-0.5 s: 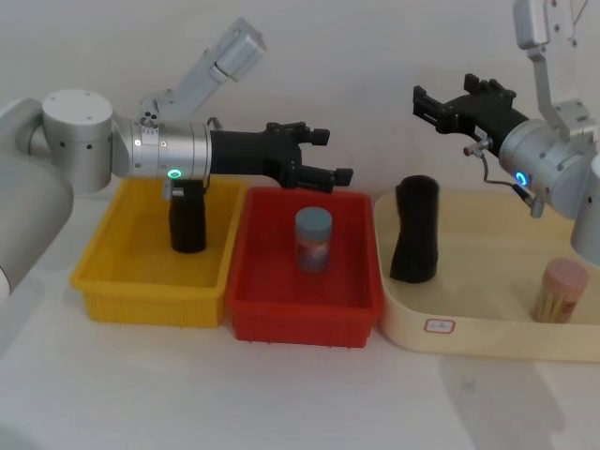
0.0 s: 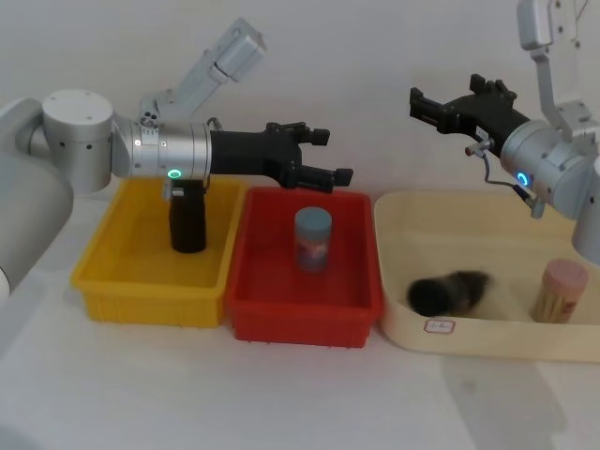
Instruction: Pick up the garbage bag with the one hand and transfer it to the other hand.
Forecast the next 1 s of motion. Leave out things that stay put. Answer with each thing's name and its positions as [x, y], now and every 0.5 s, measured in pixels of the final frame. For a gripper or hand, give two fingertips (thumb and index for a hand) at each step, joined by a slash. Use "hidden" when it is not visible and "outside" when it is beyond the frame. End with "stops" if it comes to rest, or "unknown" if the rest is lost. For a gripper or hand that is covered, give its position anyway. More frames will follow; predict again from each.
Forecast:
black garbage bag roll: [448, 293] [435, 285] [449, 288]
left robot hand: [349, 176]/[326, 137] [349, 176]/[326, 137] [349, 191]/[322, 150]
right robot hand: [415, 93]/[476, 80] [415, 93]/[476, 80] [420, 114]/[481, 102]
robot's left gripper: [331, 139]/[351, 179] [331, 139]/[351, 179] [328, 152]/[351, 192]
robot's right gripper: [412, 88]/[470, 73] [412, 87]/[470, 73] [416, 107]/[474, 93]

